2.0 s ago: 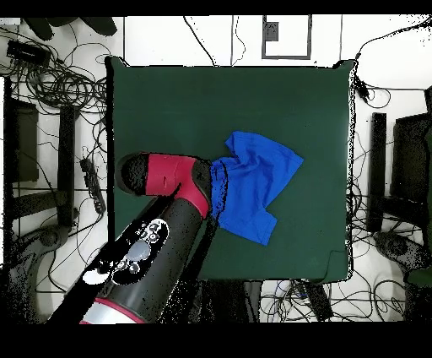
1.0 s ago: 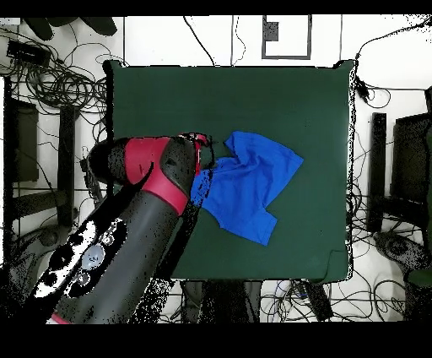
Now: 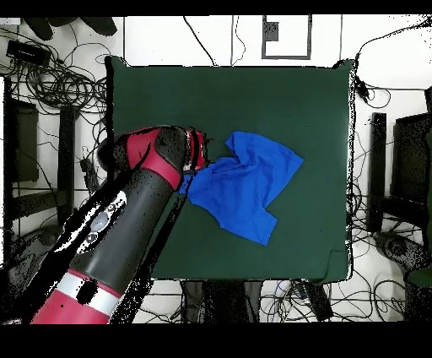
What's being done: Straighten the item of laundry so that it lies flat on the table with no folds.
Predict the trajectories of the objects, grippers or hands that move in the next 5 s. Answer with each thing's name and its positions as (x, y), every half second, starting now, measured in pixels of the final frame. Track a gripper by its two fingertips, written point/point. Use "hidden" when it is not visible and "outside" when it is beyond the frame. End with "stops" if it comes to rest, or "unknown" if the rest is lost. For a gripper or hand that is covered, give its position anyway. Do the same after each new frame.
gripper: (218, 141)/(219, 156) (211, 139)/(212, 154) (198, 140)/(198, 154) (193, 147)/(194, 160) (196, 148)/(196, 162) (192, 141)/(192, 156) (191, 146)/(191, 160) (197, 158)/(197, 171) (201, 165)/(201, 178) (202, 162)/(203, 176) (204, 163)/(206, 176)

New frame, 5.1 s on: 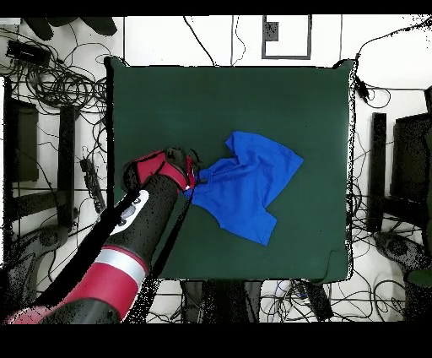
blue shirt: (244, 185) (244, 185) (244, 182) (240, 173) (236, 163) (231, 152) (225, 144) (216, 135) (197, 126) (181, 123) (170, 128)
gripper: (205, 164)/(206, 176) (205, 163)/(207, 175) (205, 156)/(209, 168) (200, 132)/(207, 143) (197, 123)/(204, 132) (195, 109)/(201, 118) (193, 94)/(196, 105) (178, 89)/(181, 100) (140, 99)/(142, 111) (120, 108)/(125, 120) (105, 124)/(114, 134)

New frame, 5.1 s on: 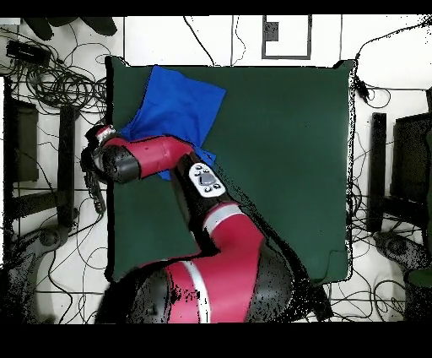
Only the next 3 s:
gripper: (105, 127)/(114, 138) (125, 121)/(130, 134) (119, 116)/(122, 131) (133, 144)/(144, 154) (181, 125)/(194, 133) (234, 89)/(246, 100) (266, 78)/(279, 88)

